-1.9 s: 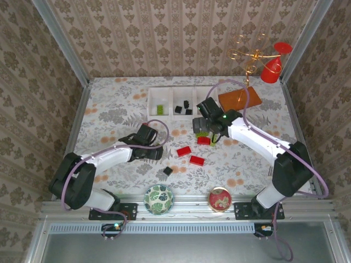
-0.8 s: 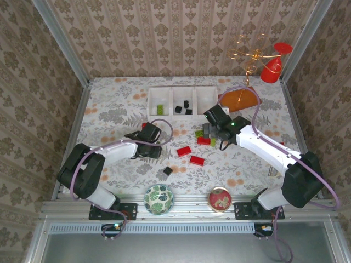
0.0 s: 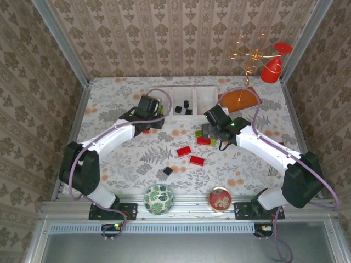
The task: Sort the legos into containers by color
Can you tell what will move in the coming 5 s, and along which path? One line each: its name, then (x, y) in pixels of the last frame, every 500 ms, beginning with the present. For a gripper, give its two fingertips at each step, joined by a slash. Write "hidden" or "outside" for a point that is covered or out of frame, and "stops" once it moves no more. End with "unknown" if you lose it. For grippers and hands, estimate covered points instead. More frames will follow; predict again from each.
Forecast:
lime green lego brick: (160, 111) (159, 98) hidden hidden hidden (163, 102) stops
robot's left gripper: (155, 119)/(160, 119) (156, 101)/(161, 102) (157, 103)/(163, 104) (154, 103)/(164, 104) (142, 99)/(161, 100) (133, 110)/(152, 110) (127, 111)/(147, 109) (127, 112)/(147, 111) (126, 113)/(146, 110) (121, 114)/(141, 110) (118, 117)/(138, 114)
robot's right gripper: (208, 131)/(229, 131) (208, 132)/(229, 131) (203, 139)/(223, 136) (200, 149)/(220, 144) (198, 161)/(217, 154) (198, 168)/(214, 161) (195, 165)/(210, 159) (195, 160)/(207, 157) (197, 161)/(204, 159) (198, 149)/(203, 148) (203, 119)/(209, 119)

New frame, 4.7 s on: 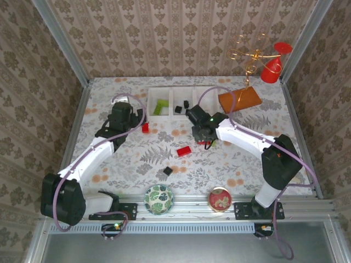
robot's left gripper: (119, 115)/(139, 112) (118, 118)/(138, 114) (117, 121)/(137, 117) (116, 121)/(136, 117) (117, 123)/(137, 118) (118, 123)/(137, 119) (122, 126)/(140, 123) (129, 128)/(147, 125) (133, 130)/(150, 129) (136, 129)/(150, 128) (140, 129)/(149, 128)
robot's right gripper: (200, 136)/(206, 135) (203, 115)/(209, 115) (205, 105)/(210, 105) (204, 103)/(209, 103) (205, 106)/(210, 106) (204, 106)/(212, 106) (203, 102)/(214, 102) (207, 107)/(225, 109) (213, 114)/(233, 117) stops

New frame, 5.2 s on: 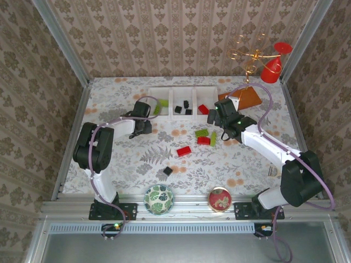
small red lego brick: hidden hidden hidden (176, 100) (193, 96) (207, 98) (210, 99) hidden (212, 111) stops
robot's left gripper: (142, 129)/(147, 128) (140, 127)/(145, 127) (145, 119)/(150, 119) (166, 103)/(172, 104) (188, 97)/(194, 98) (204, 98)/(209, 100) (207, 101)/(212, 104) (206, 101)/(215, 105) (194, 95)/(207, 101) (160, 101)/(180, 106) (135, 119)/(156, 119)
robot's right gripper: (214, 115)/(234, 118) (216, 112)/(236, 117) (220, 113)/(240, 118) (225, 115)/(245, 121) (227, 115)/(247, 122) (227, 115)/(247, 122) (227, 115)/(247, 122) (227, 116)/(247, 123) (226, 122)/(247, 128) (223, 125)/(243, 131) (216, 134)/(232, 138)

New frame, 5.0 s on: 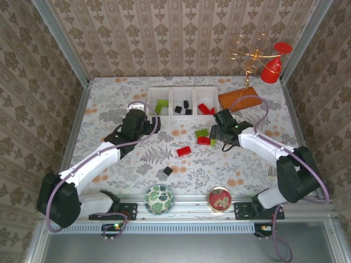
narrow lime green lego brick: (213, 139) (213, 139) (213, 139) (214, 139) (215, 138) (216, 136) hidden hidden hidden hidden (163, 108)
robot's left gripper: (135, 119)/(155, 119) (132, 126)/(152, 123) (132, 127)/(151, 124) (132, 127)/(151, 124) (132, 127)/(151, 124) (132, 128)/(151, 125) (129, 130)/(148, 126) (128, 131)/(147, 127) stops
robot's right gripper: (216, 134)/(232, 138) (210, 136)/(222, 139) (211, 138)/(220, 140) (213, 139)/(220, 141) (214, 140)/(218, 141) (212, 131)/(217, 132) (191, 110)/(196, 110) (169, 98)/(174, 98) (160, 97)/(164, 97) (158, 99)/(162, 98) (156, 98)/(163, 97)

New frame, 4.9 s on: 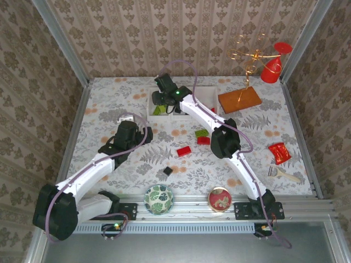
robot's left gripper: (128, 133)/(147, 130) (128, 134)/(147, 130) (130, 136)/(148, 133) (142, 144)/(161, 146) (151, 155)/(169, 160) (156, 162)/(172, 169) (160, 167)/(171, 173) (163, 167)/(170, 171) (163, 167)/(169, 170) (168, 154)/(173, 156) (174, 125)/(180, 127)
robot's right gripper: (156, 98)/(163, 97) (156, 99)/(164, 97) (160, 96)/(172, 94) (178, 114)/(197, 113) (199, 128)/(220, 129) (214, 127)/(234, 131) (217, 126)/(237, 131) (217, 126)/(237, 132) (217, 126)/(237, 132) (219, 128)/(239, 134) (222, 127)/(242, 134)

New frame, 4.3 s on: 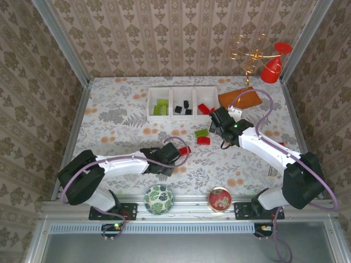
robot's left gripper: (164, 165)/(169, 167) (172, 140)/(177, 142) (176, 109)/(182, 111) (179, 102)/(185, 103) (178, 103)/(185, 105) (173, 102)/(186, 105) (153, 109)/(173, 112) (137, 119)/(157, 118) (135, 122)/(155, 119) stops
robot's right gripper: (218, 125)/(238, 132) (221, 127)/(241, 133) (224, 126)/(244, 133) (225, 125)/(244, 133) (222, 126)/(241, 133) (218, 128)/(237, 135) (212, 132)/(231, 137) (204, 134)/(223, 137) (200, 136)/(219, 138) (197, 138)/(216, 139) (197, 142)/(215, 142)

